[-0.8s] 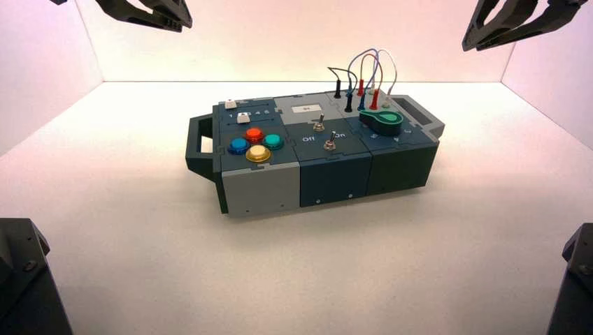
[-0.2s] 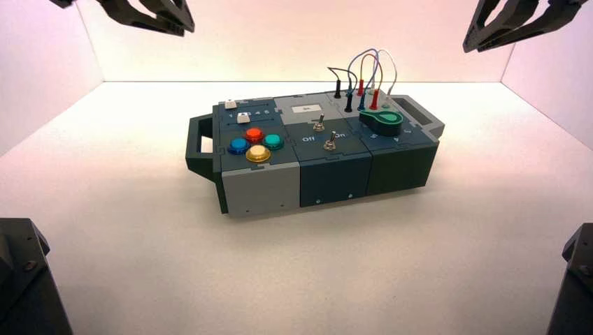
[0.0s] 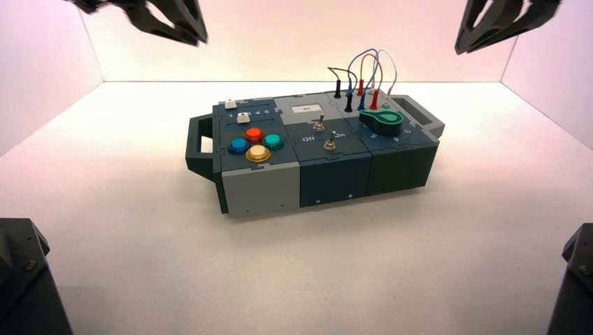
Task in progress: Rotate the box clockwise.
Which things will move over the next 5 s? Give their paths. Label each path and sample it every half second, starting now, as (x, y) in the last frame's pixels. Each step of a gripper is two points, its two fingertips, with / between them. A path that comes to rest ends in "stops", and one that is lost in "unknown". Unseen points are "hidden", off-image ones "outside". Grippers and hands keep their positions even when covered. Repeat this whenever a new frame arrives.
robot's left gripper: (174, 37)/(203, 28) (190, 73)/(200, 71) (161, 88)/(173, 87) (180, 97)/(180, 97) (199, 106)/(199, 106) (202, 123)/(202, 123) (202, 126)/(202, 126) (211, 119)/(211, 119) (218, 109)/(219, 109) (223, 105)/(223, 105) (239, 93)/(240, 93)
robot's right gripper: (464, 39)/(496, 40) (440, 51)/(463, 52) (421, 75)/(433, 75) (411, 101)/(413, 101) (421, 115)/(421, 115) (421, 118)/(421, 118) (426, 122)/(427, 122) (428, 128)/(428, 128) (425, 140)/(425, 140) (416, 149)/(416, 149) (407, 157)/(407, 157)

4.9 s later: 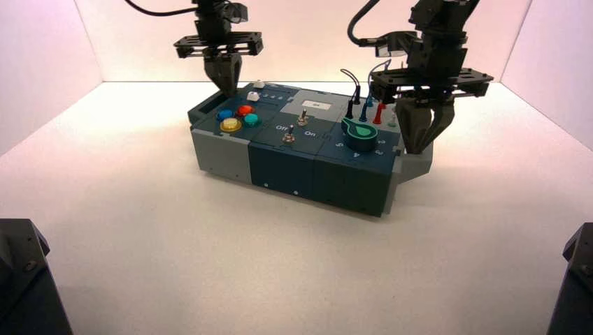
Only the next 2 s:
robot's left gripper: (236, 96)/(236, 96) (254, 86)/(254, 86) (263, 85)/(263, 85) (270, 83)/(270, 83) (302, 91)/(302, 91)
robot's right gripper: (409, 156)/(409, 156) (401, 166)/(401, 166) (392, 176)/(392, 176) (387, 181)/(387, 181) (377, 176)/(377, 176)

